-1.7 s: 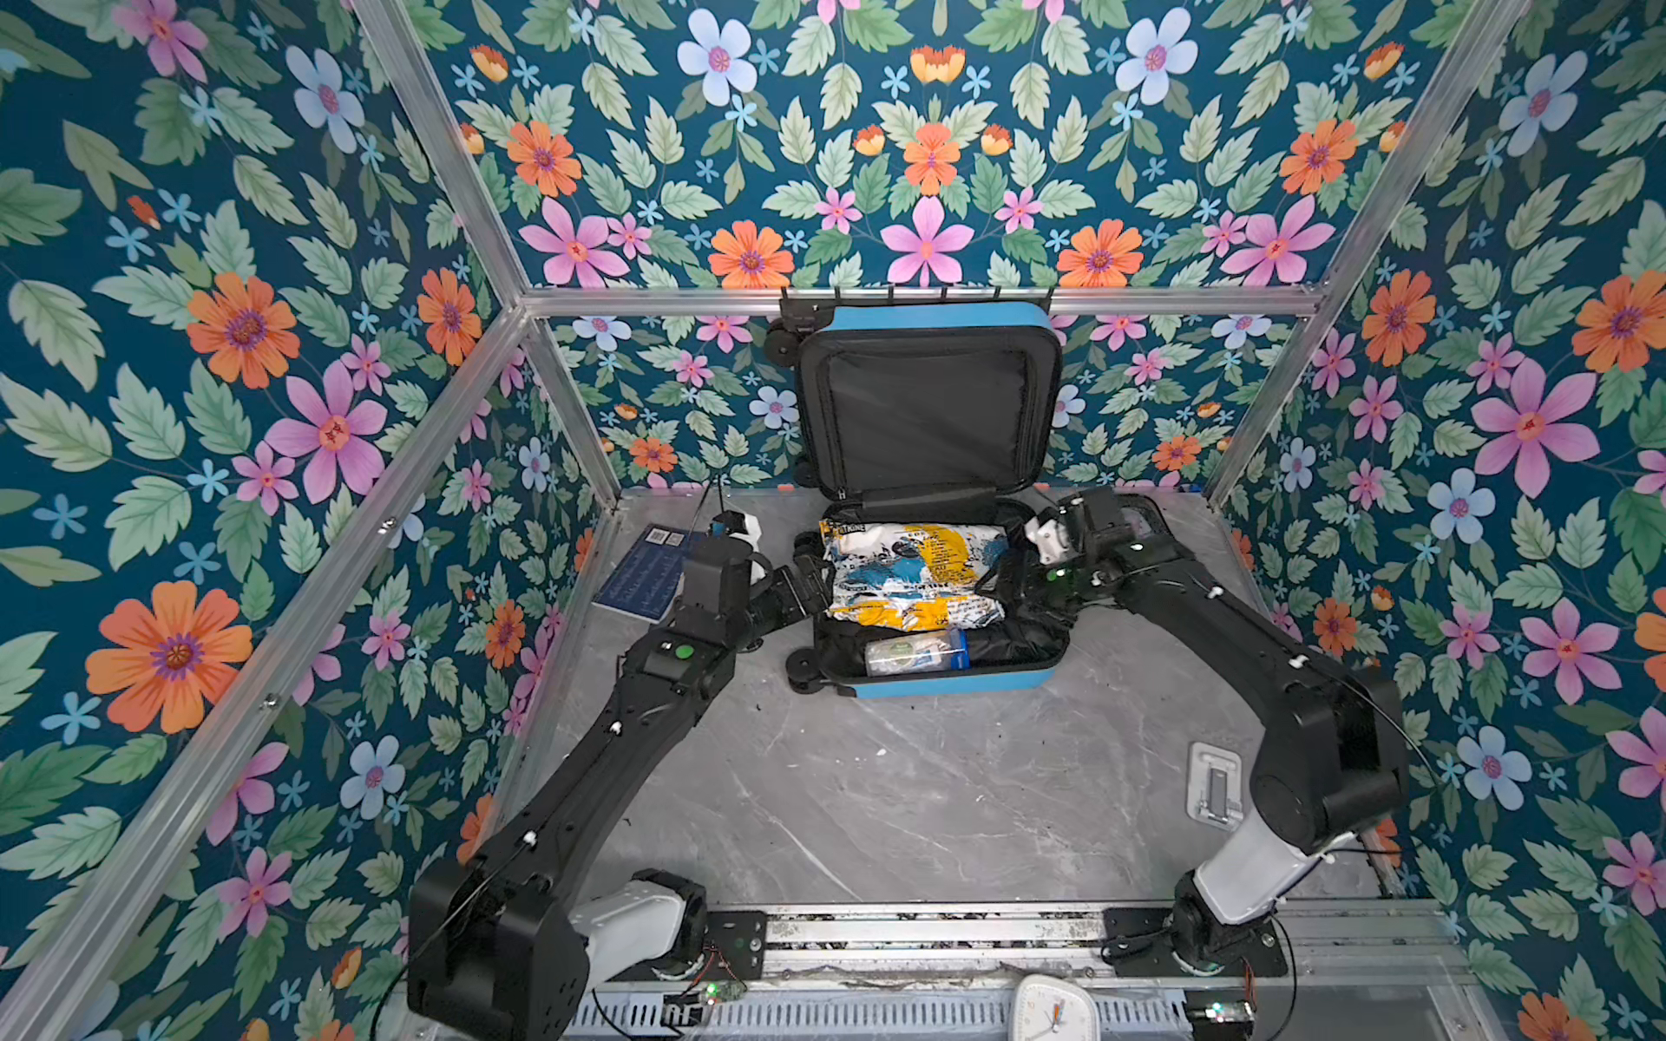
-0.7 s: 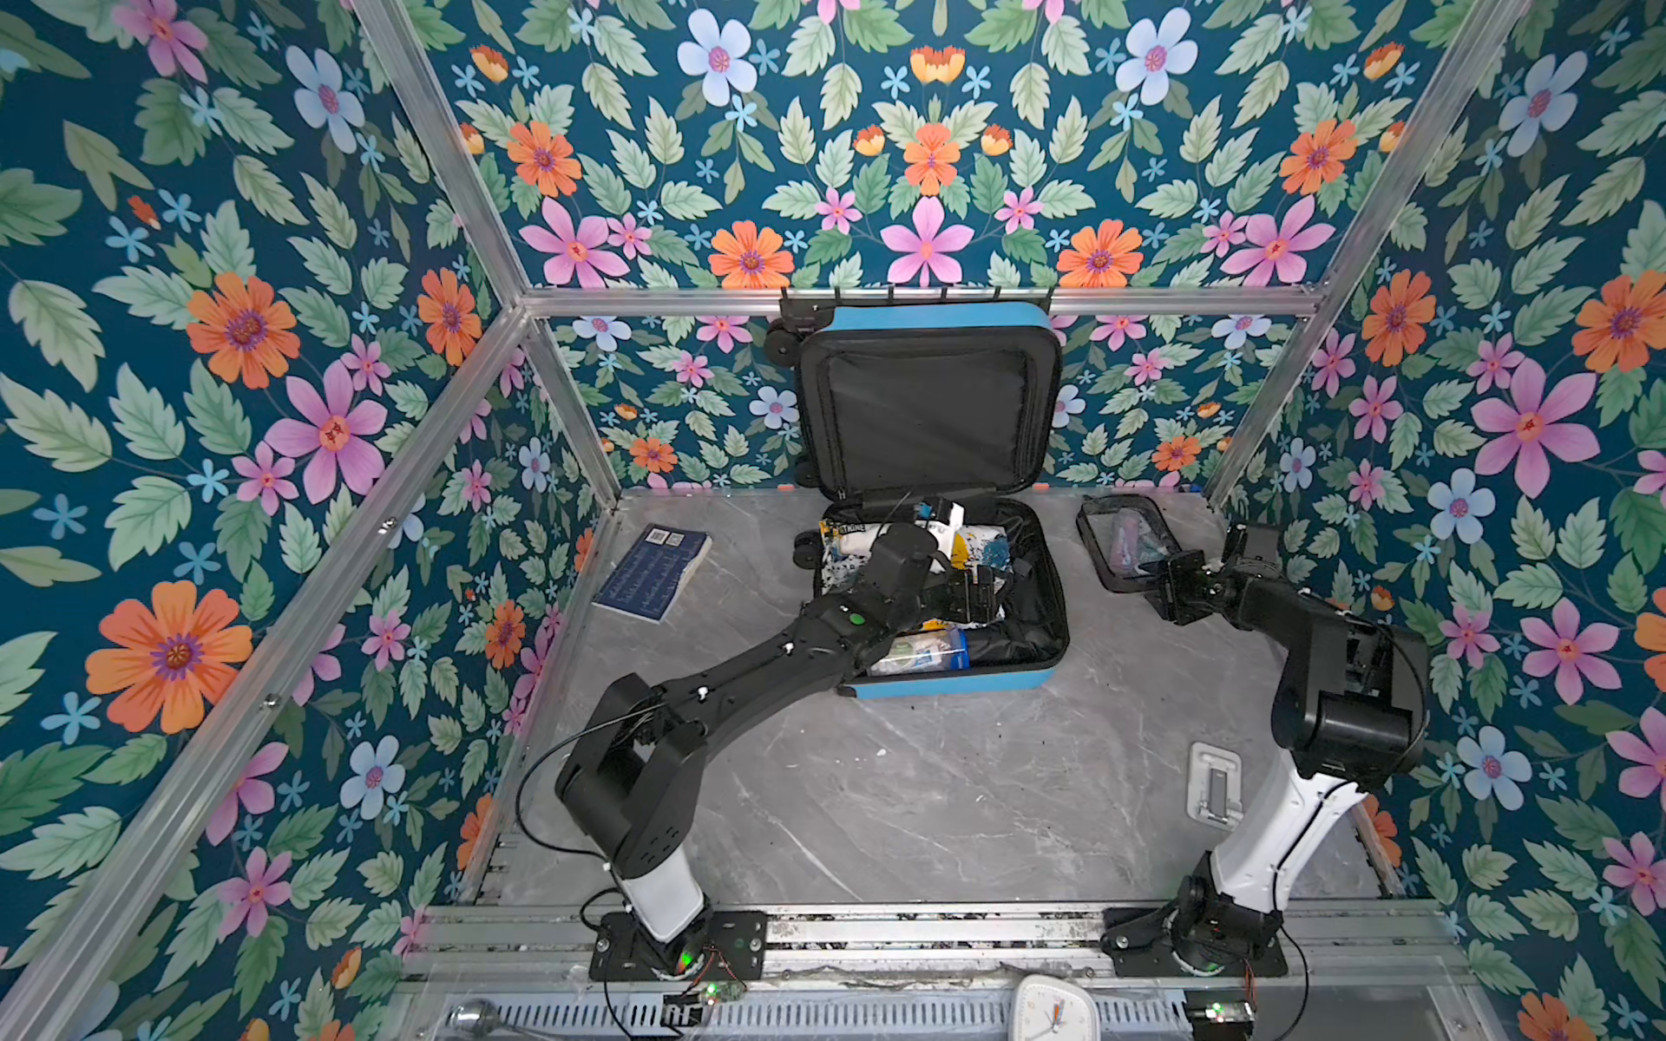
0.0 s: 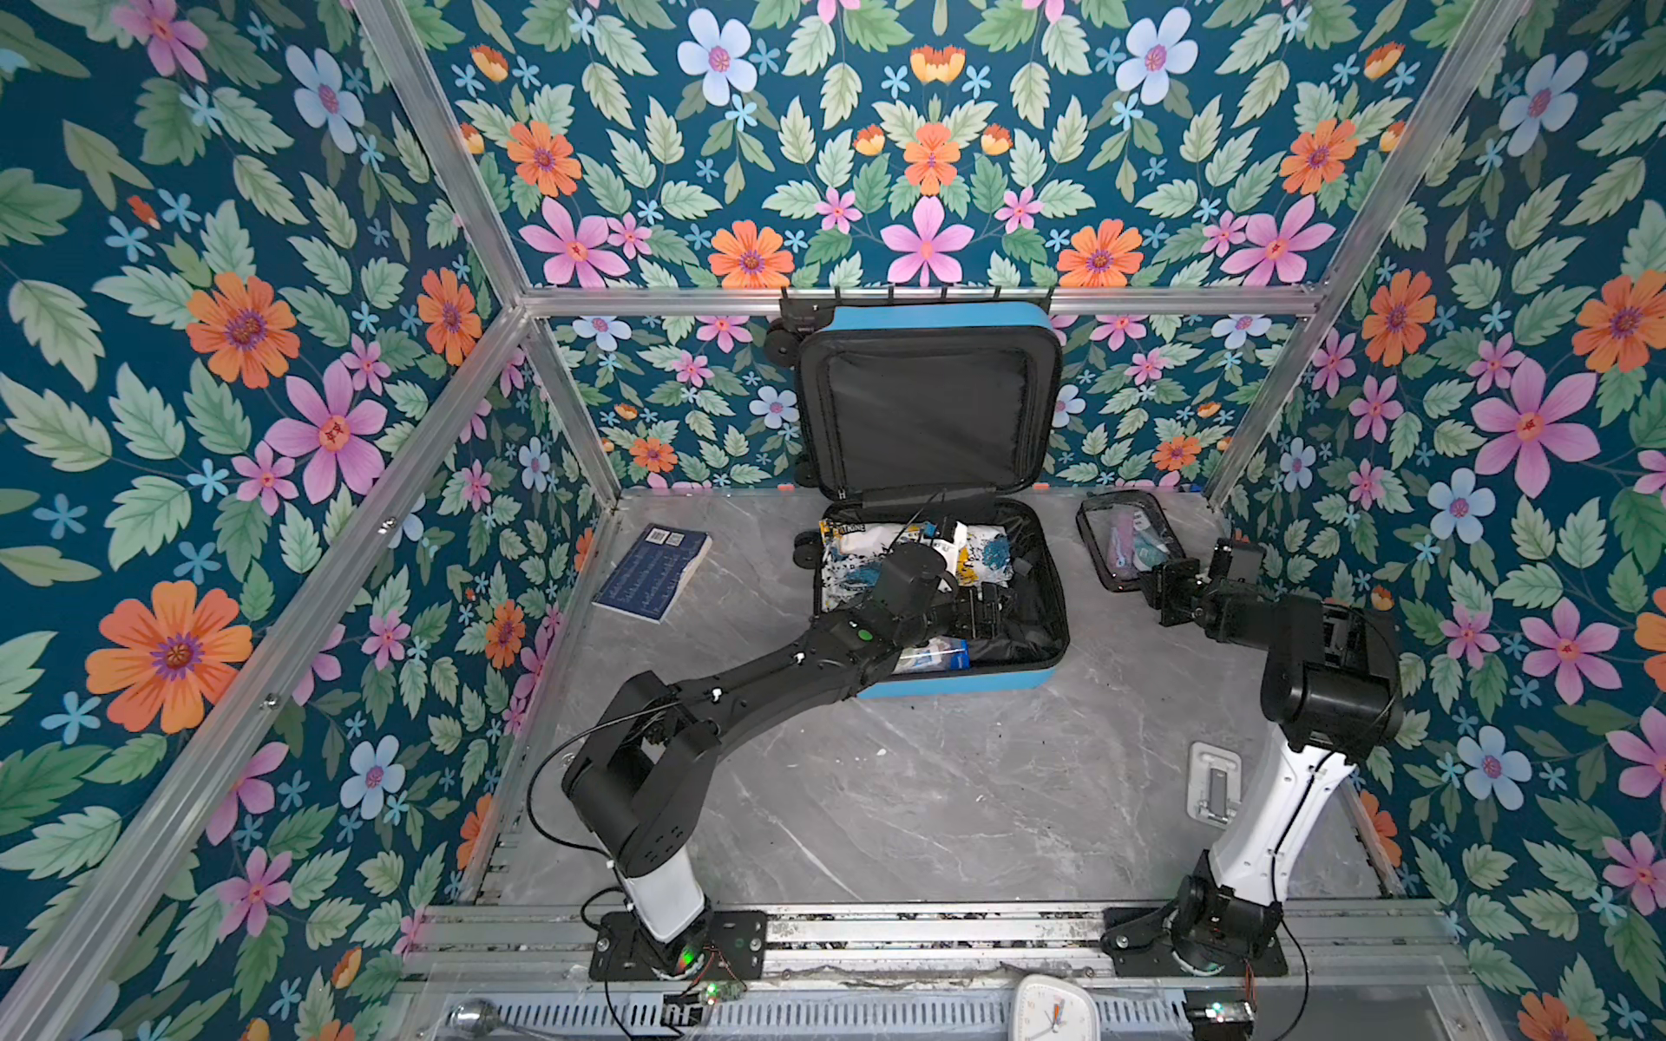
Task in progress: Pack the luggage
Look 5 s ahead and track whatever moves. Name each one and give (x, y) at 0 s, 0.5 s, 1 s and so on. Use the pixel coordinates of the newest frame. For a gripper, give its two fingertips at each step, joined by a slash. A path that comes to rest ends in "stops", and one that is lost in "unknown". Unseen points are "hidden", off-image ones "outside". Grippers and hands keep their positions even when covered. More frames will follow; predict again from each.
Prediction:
clear toiletry pouch with black trim: (1130, 539) (1135, 552) (1140, 565) (1145, 578) (1018, 520) (849, 539) (862, 565) (879, 582) (889, 585) stops
robot's left gripper: (967, 592)/(1016, 597) (967, 581)/(1017, 587) (975, 582)/(1022, 587) (966, 591)/(1007, 589) (903, 571)/(940, 563) (782, 585)/(826, 565) (775, 605)/(819, 585) (784, 607)/(827, 587) (805, 606)/(846, 588) (815, 587)/(857, 571) (837, 594)/(876, 580)
robot's right gripper: (1144, 573)/(1143, 578) (1159, 567)/(1159, 568) (1175, 574)/(1175, 574) (1163, 551)/(1164, 552) (1028, 491)/(1028, 491) (874, 510)/(875, 510) (894, 545)/(894, 546) (927, 576)/(927, 576) (945, 585)/(945, 585) (956, 567)/(966, 582) (940, 577)/(954, 589)

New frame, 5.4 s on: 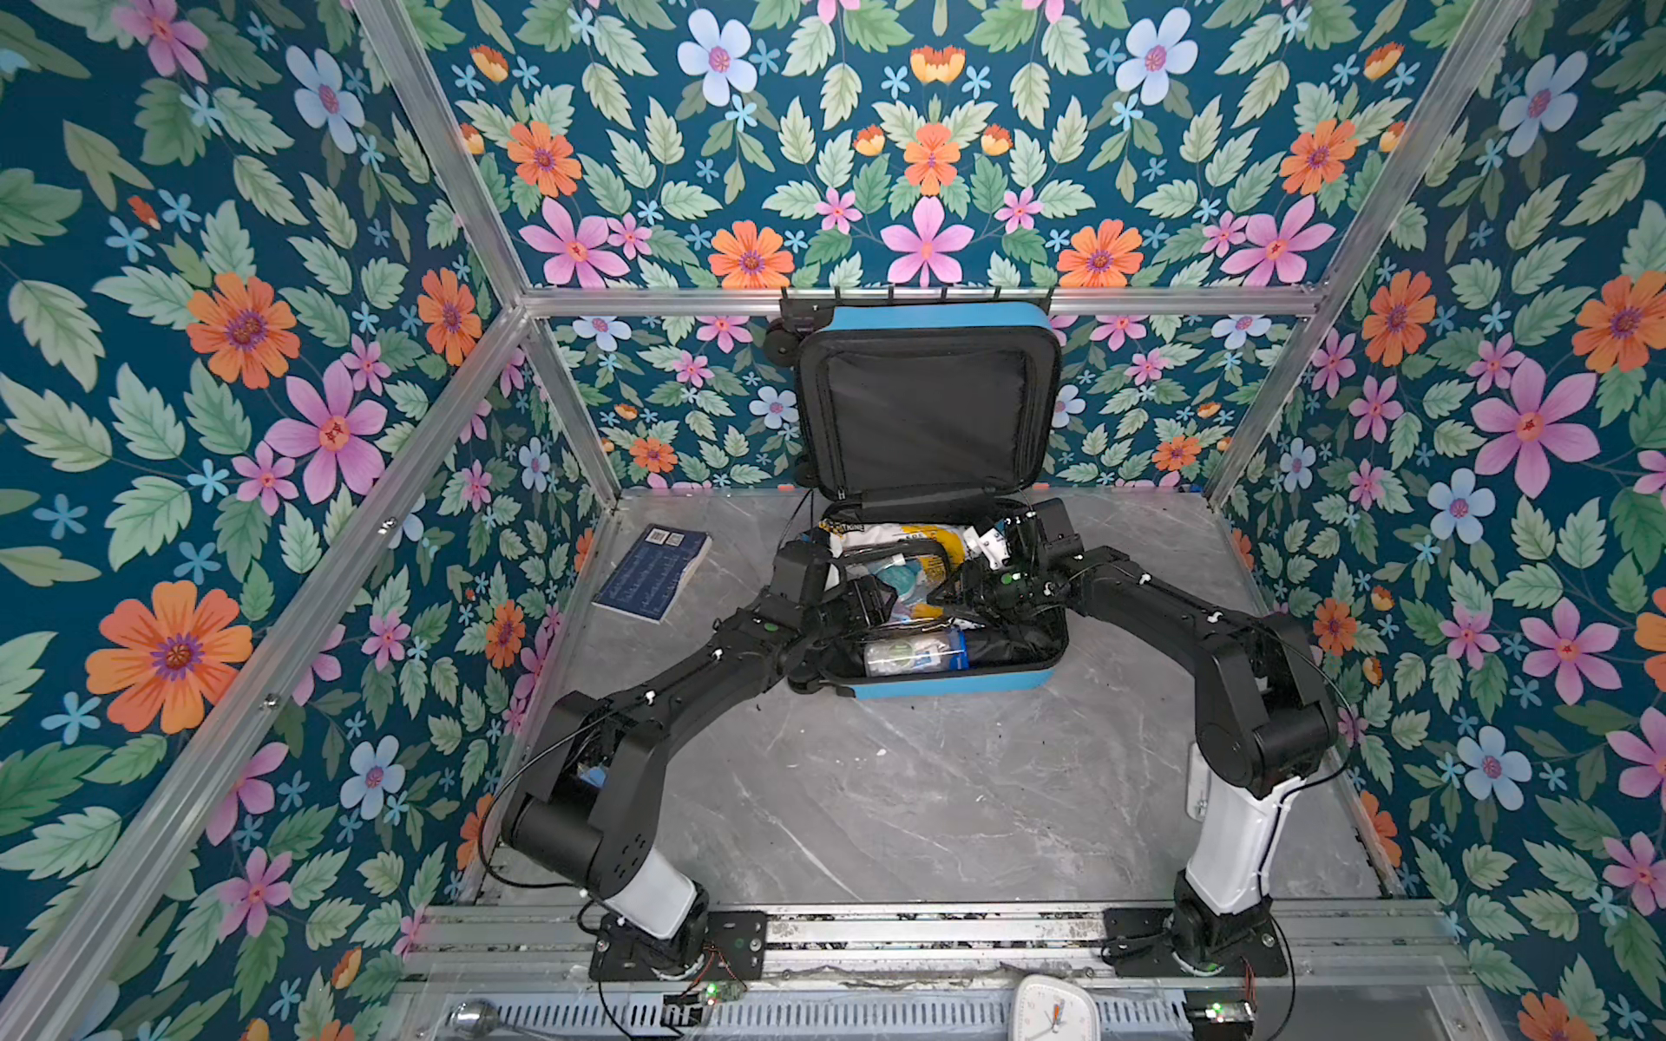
blue hard-shell suitcase: (929, 500) (929, 500) (929, 500) (929, 500) (929, 500) (929, 500) (929, 500) (929, 502) (929, 512) (928, 546) (925, 573)
robot's left gripper: (861, 608)/(898, 594) (874, 593)/(910, 579) (868, 561)/(909, 551) (789, 448)/(857, 450) (738, 366)/(812, 367) (734, 363)/(758, 339) (782, 352)/(793, 329) (801, 351)/(811, 328) (797, 375)/(807, 353) (807, 434)/(820, 415) (739, 575)/(781, 552)
robot's right gripper: (929, 598)/(944, 609) (930, 601)/(945, 612) (945, 575)/(963, 587) (1028, 444)/(1066, 465) (1061, 392)/(1103, 417) (1081, 329)/(1101, 366) (1063, 319)/(1073, 359) (1048, 323)/(1057, 362) (1049, 346)/(1061, 382) (1058, 414)/(1071, 445) (1053, 554)/(1079, 583)

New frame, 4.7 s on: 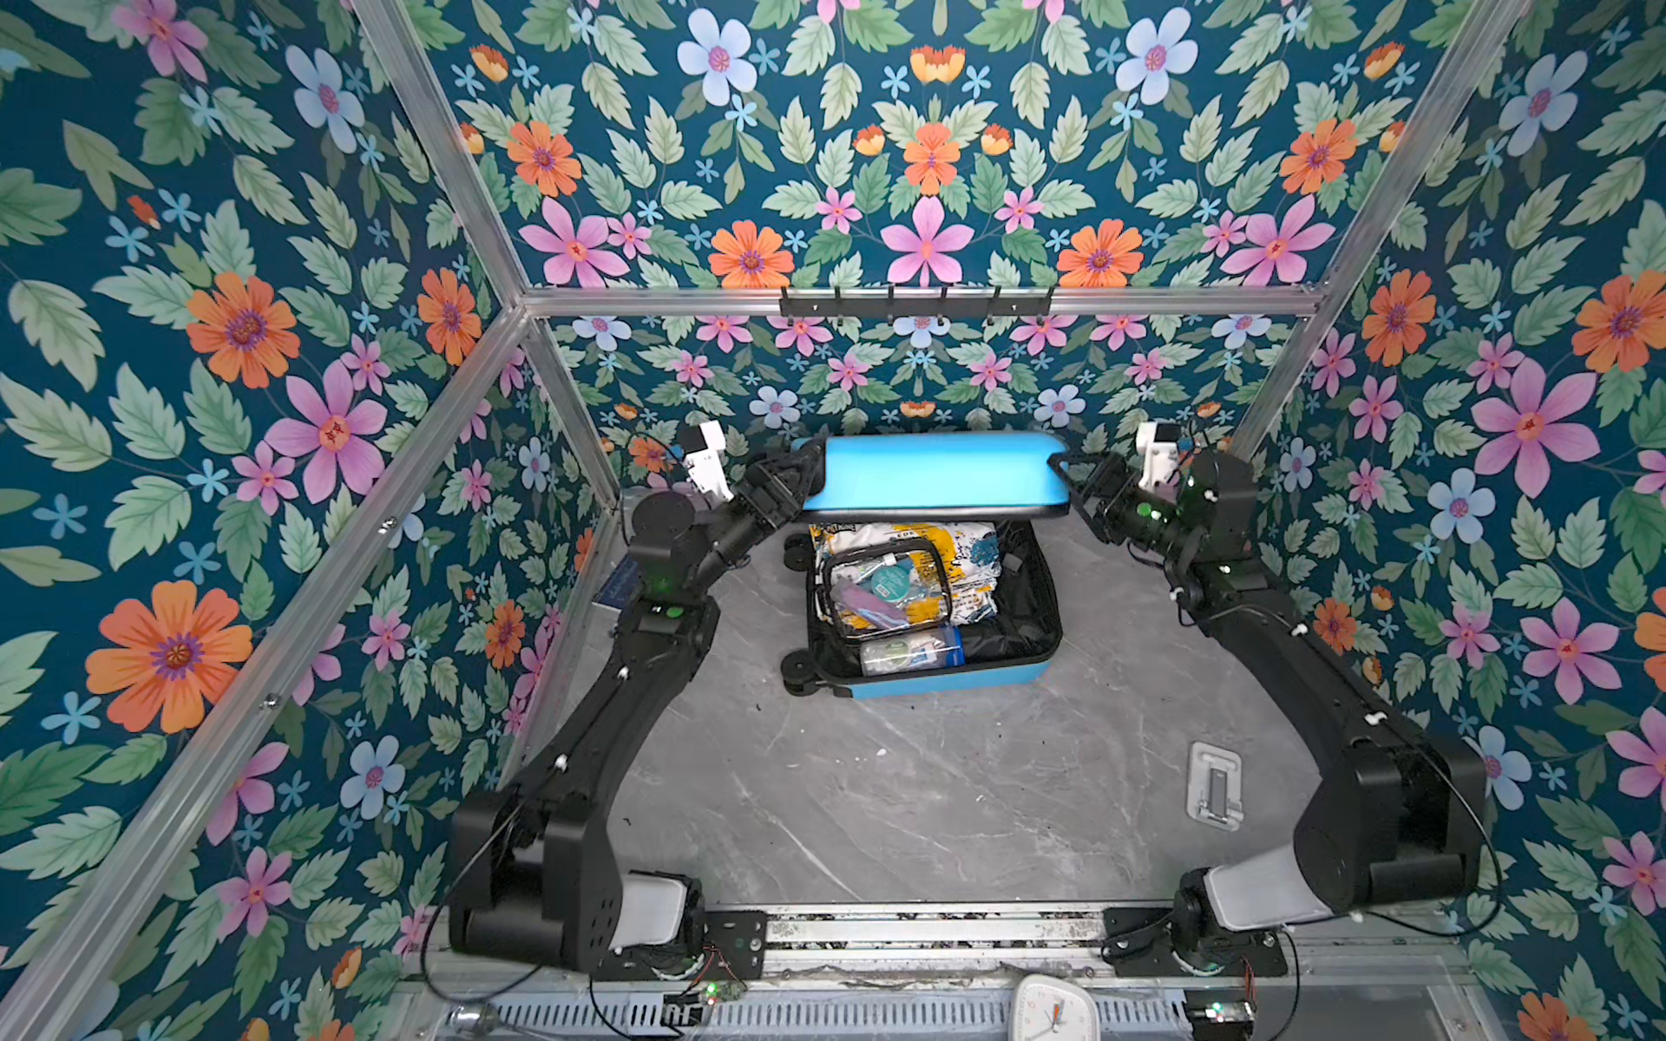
robot's left gripper: (794, 471)/(815, 451) (731, 594)/(775, 568) (744, 626)/(775, 602) (774, 647)/(800, 625) (837, 673)/(862, 656) (834, 673)/(867, 657) (730, 534)/(765, 506) (780, 472)/(795, 449) (814, 502)/(814, 485) (825, 515)/(850, 510) (748, 495)/(787, 485)
robot's right gripper: (1052, 461)/(1065, 490) (1055, 555)/(1085, 585) (1075, 567)/(1111, 599) (1051, 565)/(1082, 593) (1061, 537)/(1088, 567) (1123, 559)/(1147, 595) (1067, 606)/(1092, 633) (1063, 603)/(1087, 630) (1078, 567)/(1097, 592) (1064, 568)/(1083, 592) (1056, 588)/(1077, 615)

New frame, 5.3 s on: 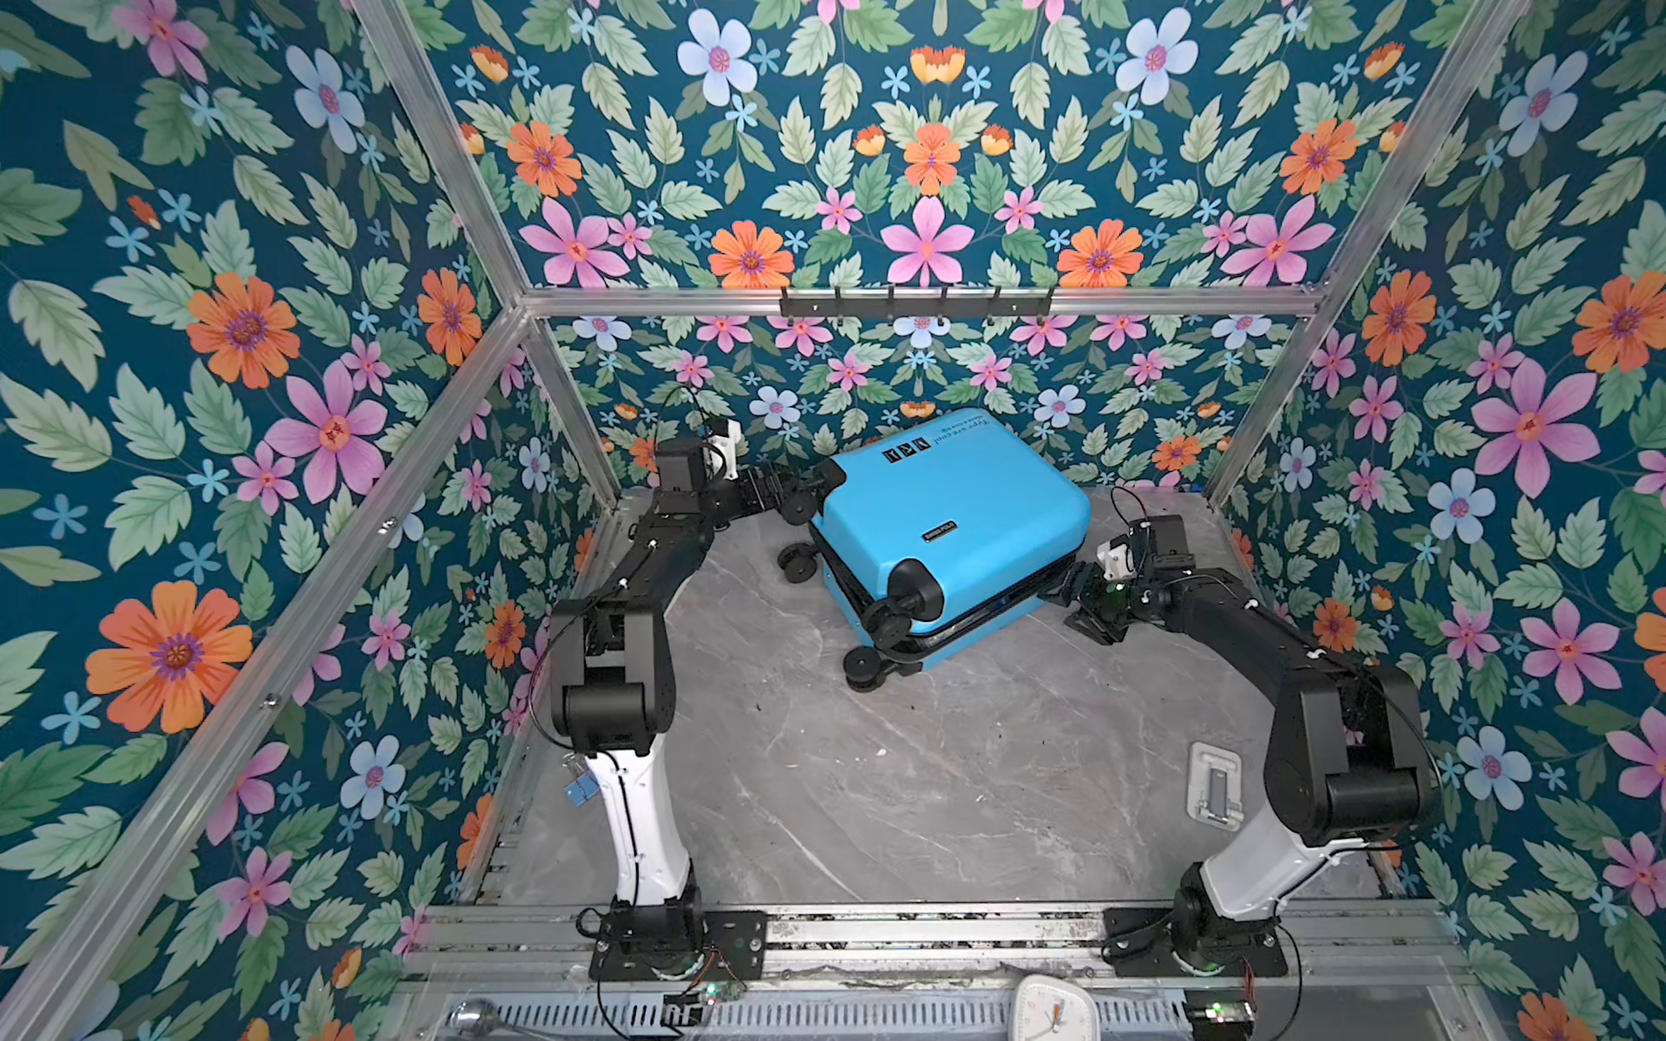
blue hard-shell suitcase: (942, 541) (942, 541) (984, 554) (1004, 578) (991, 584) (955, 576) (928, 570) (931, 570) stops
robot's left gripper: (765, 479)/(798, 468) (806, 475)/(826, 470) (866, 517)/(887, 519) (907, 576)/(929, 583) (887, 601)/(917, 609) (841, 595)/(884, 606) (754, 615)/(790, 601) (770, 663)/(798, 643) (800, 674)/(829, 657) (814, 678)/(842, 661) (827, 676)/(855, 661)
robot's right gripper: (1040, 593)/(1065, 618) (1043, 596)/(1065, 619) (1098, 610)/(1118, 635) (1131, 624)/(1147, 650) (1067, 578)/(1085, 599) (1028, 551)/(1051, 577) (1074, 551)/(1104, 584) (1008, 598)/(1057, 613) (1018, 619)/(1035, 623) (1022, 634)/(1040, 640) (1016, 638)/(1033, 645)

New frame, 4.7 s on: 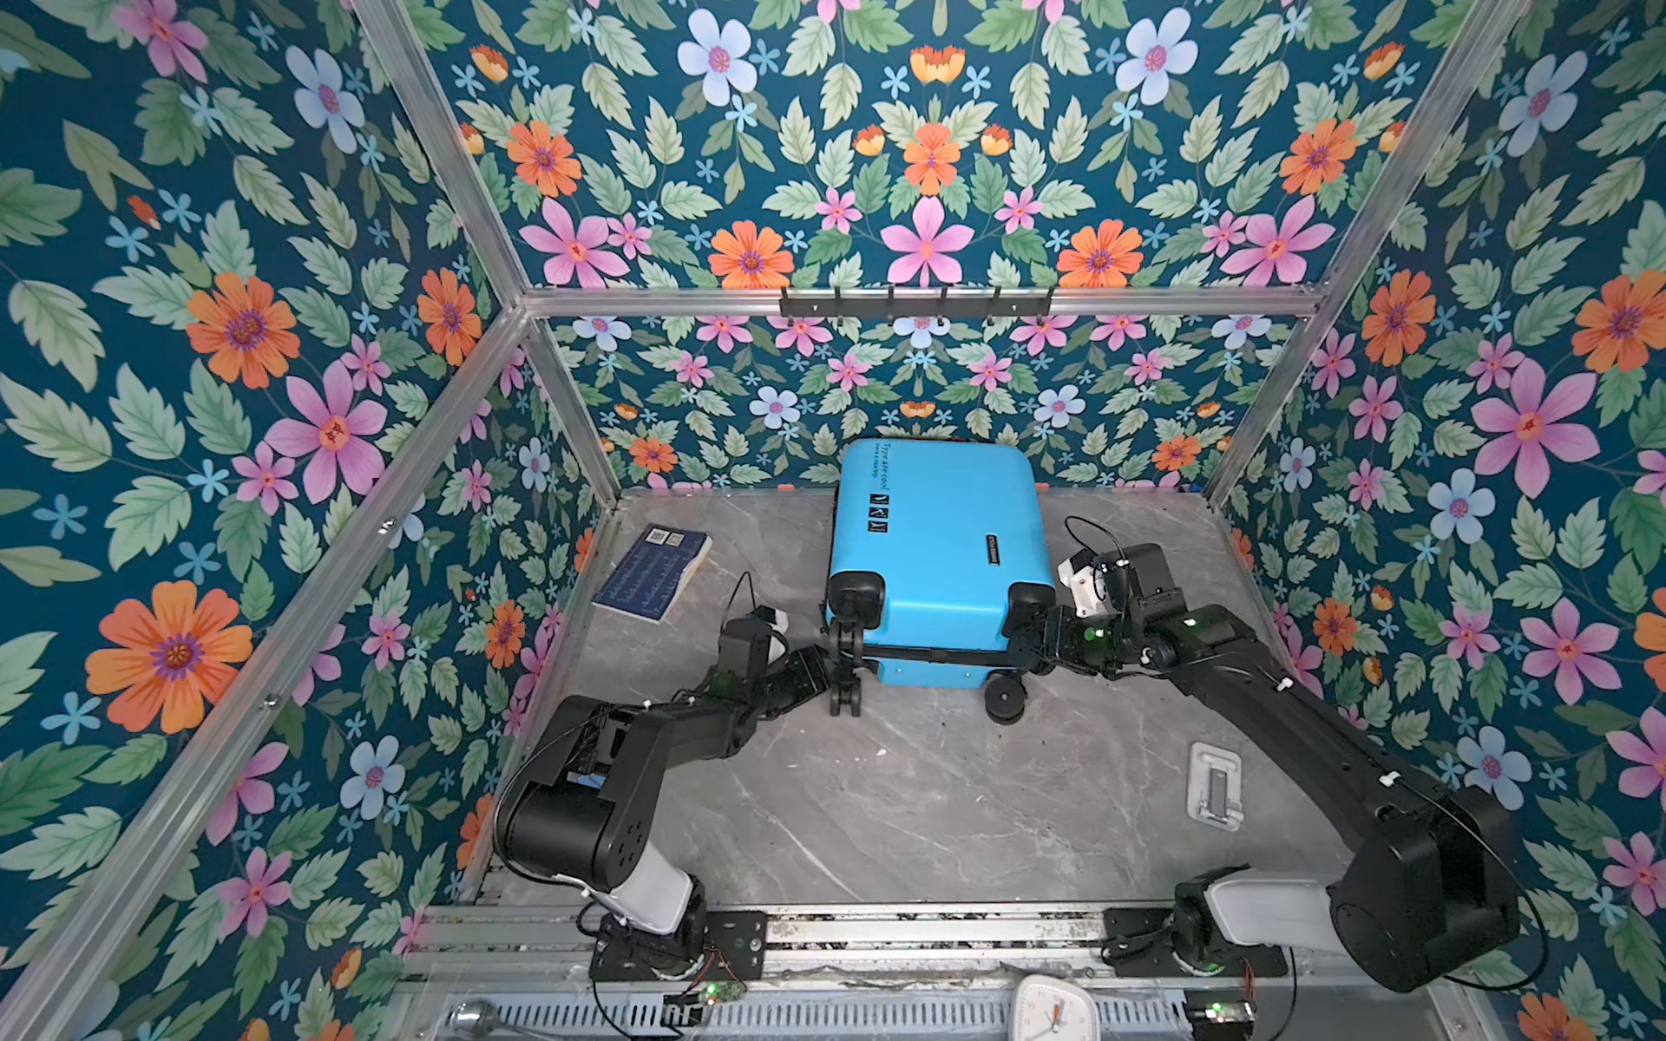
blue hard-shell suitcase: (940, 573) (945, 567) (968, 560) (972, 560) (975, 560) (978, 561) (981, 562) (985, 566) stops
robot's left gripper: (817, 677)/(844, 661) (844, 680)/(872, 666) (901, 681)/(929, 671) (890, 692)/(918, 684) (810, 654)/(845, 646) (817, 636)/(842, 635) (865, 621)/(877, 626) (881, 629)/(894, 635) (904, 636)/(917, 646) (901, 656)/(919, 673) (907, 640)/(921, 653)
robot's right gripper: (1018, 644)/(1036, 651) (1032, 630)/(1049, 638) (1058, 610)/(1107, 631) (1086, 598)/(1145, 619) (928, 641)/(991, 633) (916, 662)/(952, 655) (934, 647)/(959, 642) (941, 651)/(966, 644) (958, 663)/(984, 656) stops

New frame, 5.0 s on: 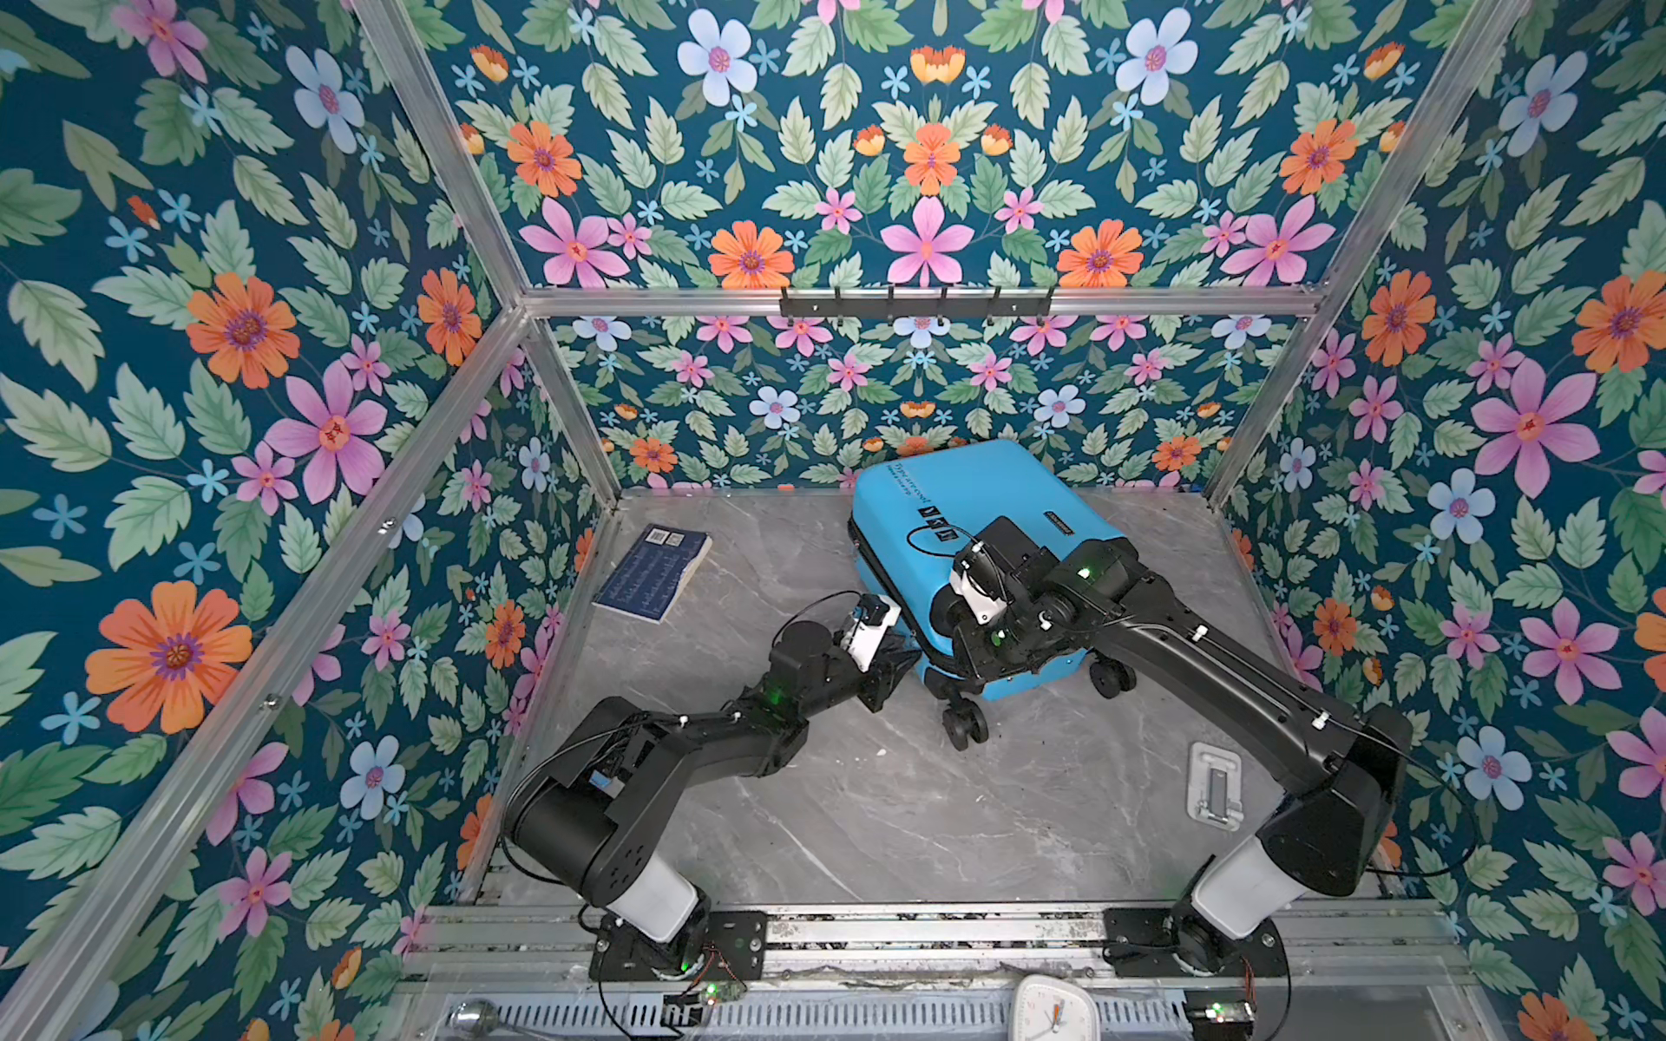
robot's left gripper: (907, 640)/(921, 653) (915, 638)/(922, 644) (920, 641)/(921, 642) (922, 667)/(923, 668) (932, 671)/(933, 672) (954, 686)/(955, 687) (912, 664)/(942, 695) (856, 619)/(918, 652) (889, 667)/(921, 692) (920, 666)/(945, 691) (924, 659)/(943, 679)
robot's right gripper: (959, 670)/(984, 663) (960, 670)/(985, 663) (958, 666)/(983, 659) (958, 679)/(983, 672) (951, 676)/(977, 673) (942, 667)/(967, 664) (955, 658)/(980, 655) (970, 668)/(994, 665) (983, 678)/(1006, 674) (982, 695)/(1004, 691) (981, 692)/(1003, 688)

